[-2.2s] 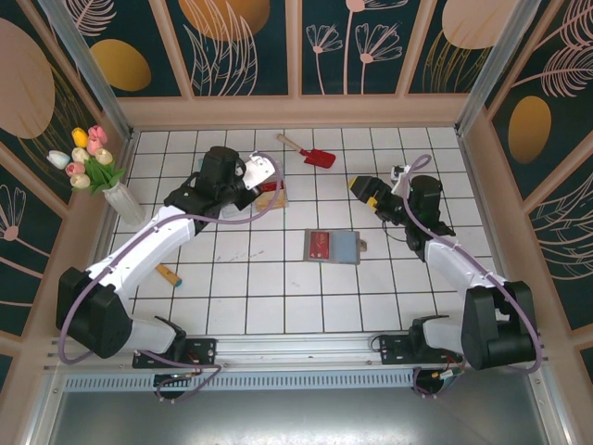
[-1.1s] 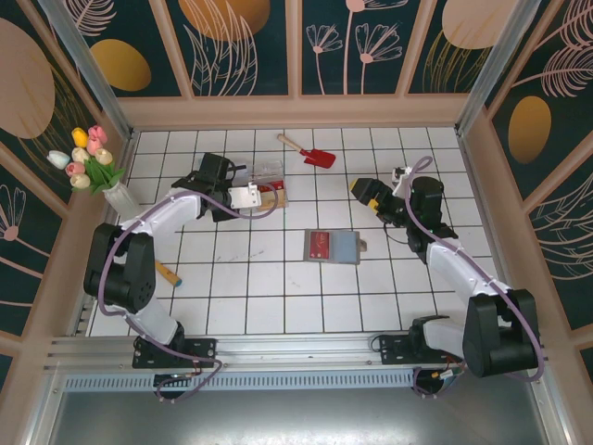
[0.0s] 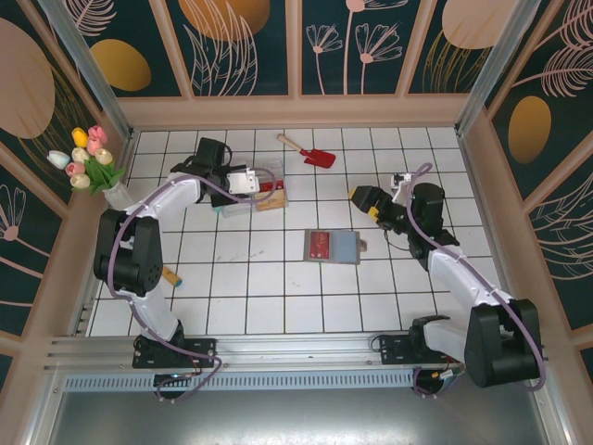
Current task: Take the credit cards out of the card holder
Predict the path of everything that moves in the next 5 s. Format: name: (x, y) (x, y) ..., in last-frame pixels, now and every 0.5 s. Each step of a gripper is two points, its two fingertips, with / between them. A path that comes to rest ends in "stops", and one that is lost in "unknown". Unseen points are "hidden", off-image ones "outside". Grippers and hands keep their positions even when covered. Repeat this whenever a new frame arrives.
robot's left gripper: (236, 189)/(237, 189) (236, 191)/(237, 192) (234, 186)/(235, 193) (220, 137)/(238, 160) (200, 142)/(233, 150) (201, 169)/(233, 165) (239, 187)/(261, 180) (288, 218)/(298, 213) (310, 231)/(312, 230) (310, 236)/(310, 236) (308, 239)/(309, 239)
robot's right gripper: (350, 192)/(365, 200) (351, 194)/(366, 202) (351, 194)/(366, 202) (328, 209)/(347, 214) (324, 229)/(335, 233) (325, 234)/(331, 236) (327, 239)/(331, 240) (326, 239)/(329, 240) (326, 235)/(328, 235) (325, 236)/(327, 237) (326, 241)/(329, 241)

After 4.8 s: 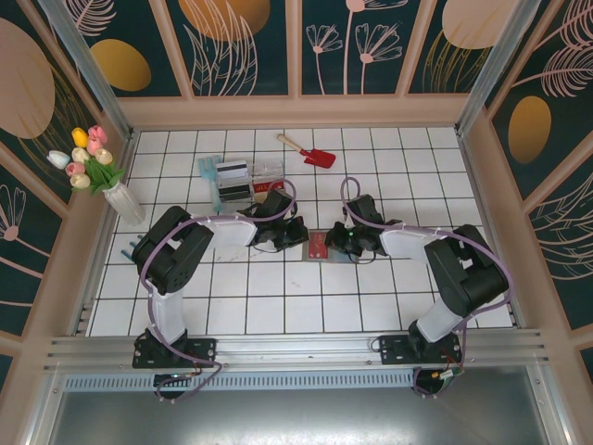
red credit card: (318, 245) (318, 245) (317, 245) (317, 246) (320, 245) (320, 245) (322, 245) (338, 234) (337, 214) (333, 204) (329, 194)
robot's left gripper: (309, 238)/(309, 238) (308, 239)/(309, 239) (309, 239)/(309, 239) (308, 239)/(309, 239) (308, 239)/(309, 239) (308, 239)/(309, 239) (308, 239)/(308, 238) (307, 234)/(314, 232) (294, 207)/(319, 200) (313, 192)/(329, 186) (329, 186)/(331, 185)
robot's right gripper: (326, 239)/(328, 240) (326, 240)/(329, 242) (325, 241)/(327, 242) (326, 242)/(327, 242) (329, 240)/(330, 241) (325, 241)/(330, 243) (331, 241)/(331, 241) (346, 229)/(346, 229) (347, 211)/(347, 211) (344, 189)/(344, 189) (342, 187)/(343, 187)

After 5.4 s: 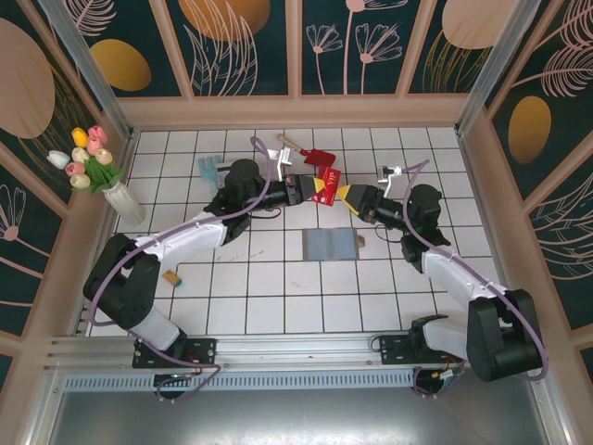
red credit card: (326, 185) (299, 176) (283, 171) hidden hidden (271, 185) stops
robot's left gripper: (323, 183)/(323, 183) (298, 178)/(299, 178) (285, 170)/(286, 170) (274, 187)/(274, 187) (273, 182)/(273, 183) (272, 181)/(272, 181) (270, 183)/(270, 183) (272, 183)/(272, 184) (270, 181)/(270, 184) (271, 177)/(272, 182) (262, 151)/(270, 166)
robot's right gripper: (339, 189)/(343, 193) (340, 190)/(359, 193) (351, 190)/(369, 195) (351, 191)/(369, 197) (350, 193)/(368, 199) (350, 193)/(368, 199) (350, 193)/(368, 200) (351, 191)/(368, 198) (351, 191)/(369, 197) (352, 191)/(369, 198) (328, 207)/(352, 210)

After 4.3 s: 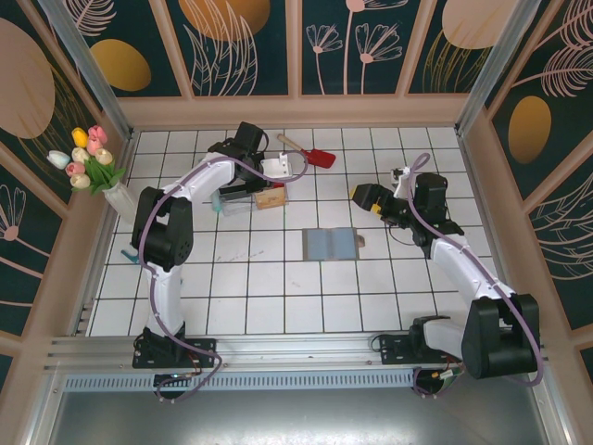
robot's left gripper: (271, 178)/(272, 182) (271, 170)/(273, 178) (239, 147)/(257, 160) (197, 157)/(232, 163) (189, 175)/(223, 165) (189, 198)/(220, 184) (179, 203)/(208, 187) (162, 202)/(193, 187) (147, 209)/(179, 195) (155, 203)/(188, 195) (161, 203)/(194, 198)
robot's right gripper: (351, 191)/(369, 198) (348, 194)/(367, 201) (312, 230)/(339, 229) (305, 237)/(335, 232) (310, 238)/(331, 234) (322, 236)/(329, 236) (316, 220)/(340, 222) (370, 164)/(403, 173) (420, 199)/(452, 213) (422, 198)/(453, 210) (408, 198)/(441, 204)

